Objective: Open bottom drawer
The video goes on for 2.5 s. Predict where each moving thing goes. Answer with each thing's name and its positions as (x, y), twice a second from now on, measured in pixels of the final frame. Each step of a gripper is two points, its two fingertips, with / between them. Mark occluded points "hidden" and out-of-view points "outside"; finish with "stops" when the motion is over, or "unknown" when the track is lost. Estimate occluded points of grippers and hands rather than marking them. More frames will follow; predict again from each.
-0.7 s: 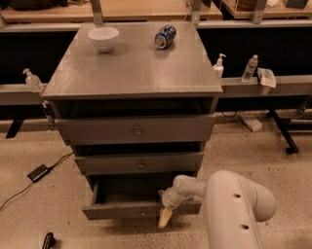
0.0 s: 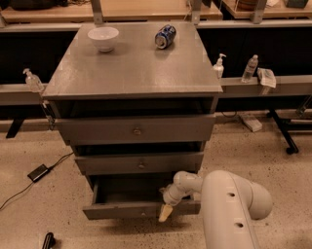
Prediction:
robot gripper with yellow fingers: (161, 221)/(160, 190) (159, 218)/(159, 196) (157, 214)/(157, 202) (157, 216)/(157, 203) stops

